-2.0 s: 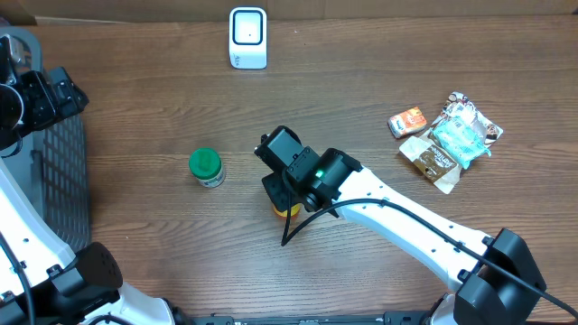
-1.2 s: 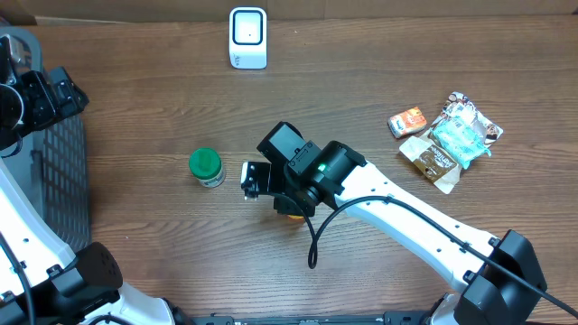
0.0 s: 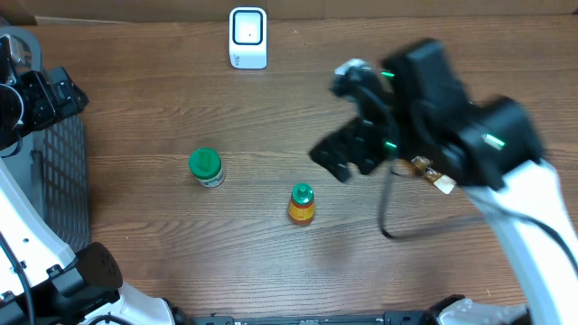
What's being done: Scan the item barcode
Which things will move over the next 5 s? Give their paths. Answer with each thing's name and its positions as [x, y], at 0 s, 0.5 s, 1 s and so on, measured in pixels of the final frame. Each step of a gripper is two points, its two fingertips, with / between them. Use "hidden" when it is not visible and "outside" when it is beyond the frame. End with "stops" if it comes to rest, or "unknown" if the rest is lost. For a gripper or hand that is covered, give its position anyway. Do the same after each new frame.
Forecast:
red sauce bottle with green cap: [302, 204] [302, 204] [299, 202] [296, 198] [293, 193] hidden hidden hidden [284, 175] stops
robot's right gripper: [320, 158]/[359, 128] [327, 195]/[361, 171] [295, 219]/[322, 190] [289, 207]/[315, 183] [282, 190]/[296, 176] [277, 181]/[283, 168] [274, 187]/[271, 172] [275, 194]/[271, 176] [268, 199]/[262, 153] [284, 145]/[304, 106] [303, 165]/[322, 154]

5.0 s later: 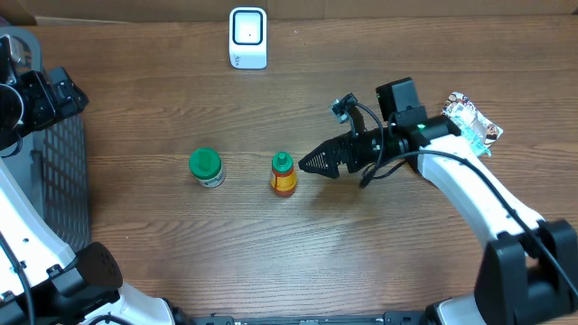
red sauce bottle with green cap: [284, 175] [284, 175] [284, 175] [284, 175] [282, 176] [280, 180] [271, 181] [266, 156] [273, 154] [270, 147] [273, 148]
robot's right gripper: [303, 165]/[322, 154] [320, 144]/[338, 159] [299, 177]/[312, 162] [294, 186]/[300, 159] [287, 186]/[288, 159] [278, 191]/[277, 168] [268, 183]/[267, 168] [264, 154]/[263, 148] [273, 146]/[269, 143] [268, 134]/[266, 135] [269, 146]/[274, 148]

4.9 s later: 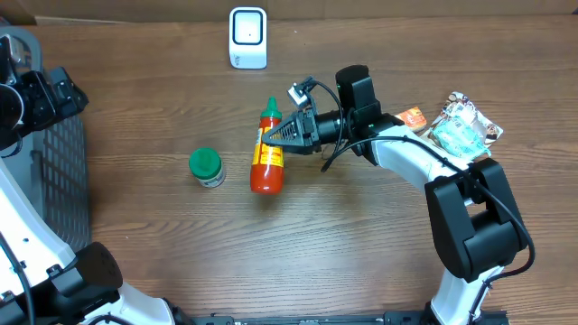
red sauce bottle with green cap: [268, 149] [294, 143] [291, 36] [277, 33] hidden hidden hidden [345, 90] [408, 66] [424, 71] [422, 81]
robot's right gripper: [266, 142]/[269, 145] [287, 132]/[299, 131] [283, 29]/[300, 20] [273, 40]/[282, 26] [262, 36]/[268, 21] [226, 34]/[234, 19] [239, 43]/[250, 30] [314, 79]/[331, 72] [408, 54]/[425, 56] [421, 70]/[437, 73] [421, 67]/[438, 69]

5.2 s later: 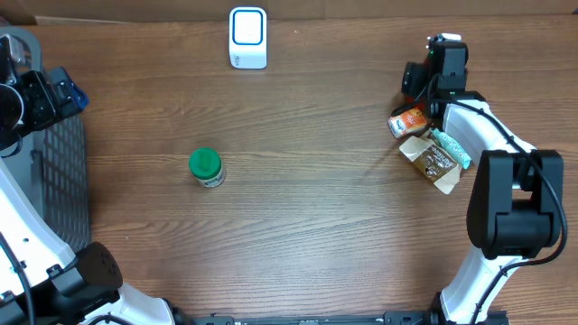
white jar with green lid: [207, 167] [207, 167] [207, 167] [207, 167] hidden hidden hidden [202, 162] [225, 159] [263, 156] [286, 154]
robot's right gripper: [410, 73]/[446, 77] [405, 81]/[450, 83] [307, 110]/[340, 103] [211, 136]/[244, 105] [183, 192]/[204, 155] [187, 178]/[210, 142] [185, 172]/[211, 138] [196, 166]/[211, 147] [233, 152]/[252, 136] [271, 145]/[292, 136] [271, 155]/[302, 140]

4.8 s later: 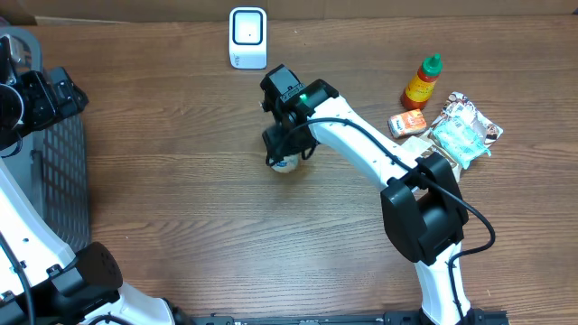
robot's right gripper: [273, 153]/[295, 143] [266, 146]/[299, 130] [270, 151]/[300, 132] [275, 165]/[295, 144] [277, 158]/[301, 152] [274, 153]/[315, 146] [276, 173]/[301, 149] [288, 164]/[311, 157] [270, 151]/[312, 151] [282, 161]/[303, 126] [290, 157]/[306, 123]

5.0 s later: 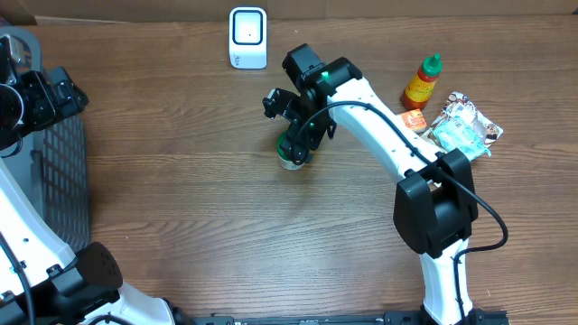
white jar with green lid: [292, 150] [292, 150] [291, 151] [287, 149] [286, 147] [287, 147] [286, 147] [270, 145] [248, 118] [248, 83] [254, 47]
robot's right gripper: [290, 157]/[306, 123] [289, 165]/[302, 133] [284, 156]/[293, 137] [277, 141]/[301, 132] [266, 129]/[305, 120] [271, 142]/[303, 135] [273, 146]/[301, 143] [263, 146]/[285, 139] [245, 133]/[248, 107] [275, 93]/[269, 71] [246, 69]/[262, 46]

